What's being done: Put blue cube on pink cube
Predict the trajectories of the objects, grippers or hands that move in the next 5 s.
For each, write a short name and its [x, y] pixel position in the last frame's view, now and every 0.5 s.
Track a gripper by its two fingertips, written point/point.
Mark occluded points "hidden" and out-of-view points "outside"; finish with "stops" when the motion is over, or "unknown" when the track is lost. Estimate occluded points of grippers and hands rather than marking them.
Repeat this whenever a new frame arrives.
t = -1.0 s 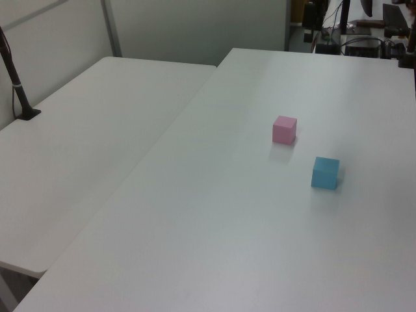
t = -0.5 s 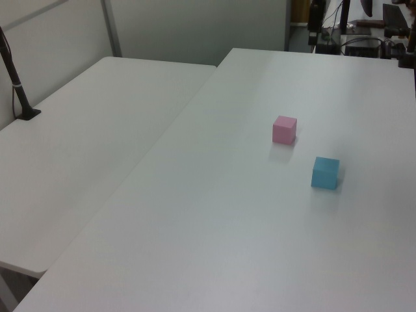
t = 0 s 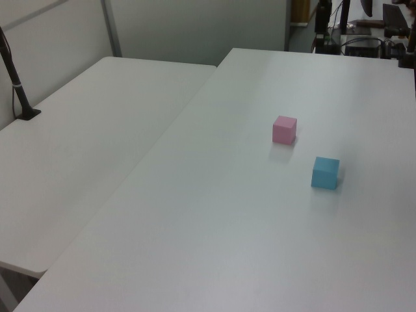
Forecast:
blue cube: [325, 173] [325, 173] [325, 173] [325, 173] [325, 173] [325, 173] [325, 173] [325, 173] [325, 173] [325, 170] [321, 139]
gripper: [323, 35]/[319, 47] [325, 38]/[322, 50] [331, 43]/[328, 54] [334, 55]/[330, 68] [328, 94]/[320, 109] [336, 125]/[330, 143] [333, 152]/[329, 171] [333, 157]/[329, 176] [330, 158]/[326, 178] [329, 165]/[326, 179] [323, 134]/[319, 146]

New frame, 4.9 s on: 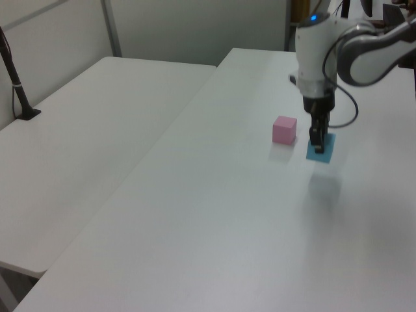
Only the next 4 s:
blue cube: [321, 148] [320, 97] [313, 70] [292, 78] [287, 91] [284, 103] [285, 110] [284, 114] [284, 114]
gripper: [324, 141]/[320, 154] [324, 90]/[319, 100] [316, 65]/[311, 74] [296, 72]/[290, 81] [292, 87]/[286, 96] [288, 98]/[283, 107] [289, 104]/[284, 113] [291, 103]/[283, 116] [293, 83]/[281, 97]

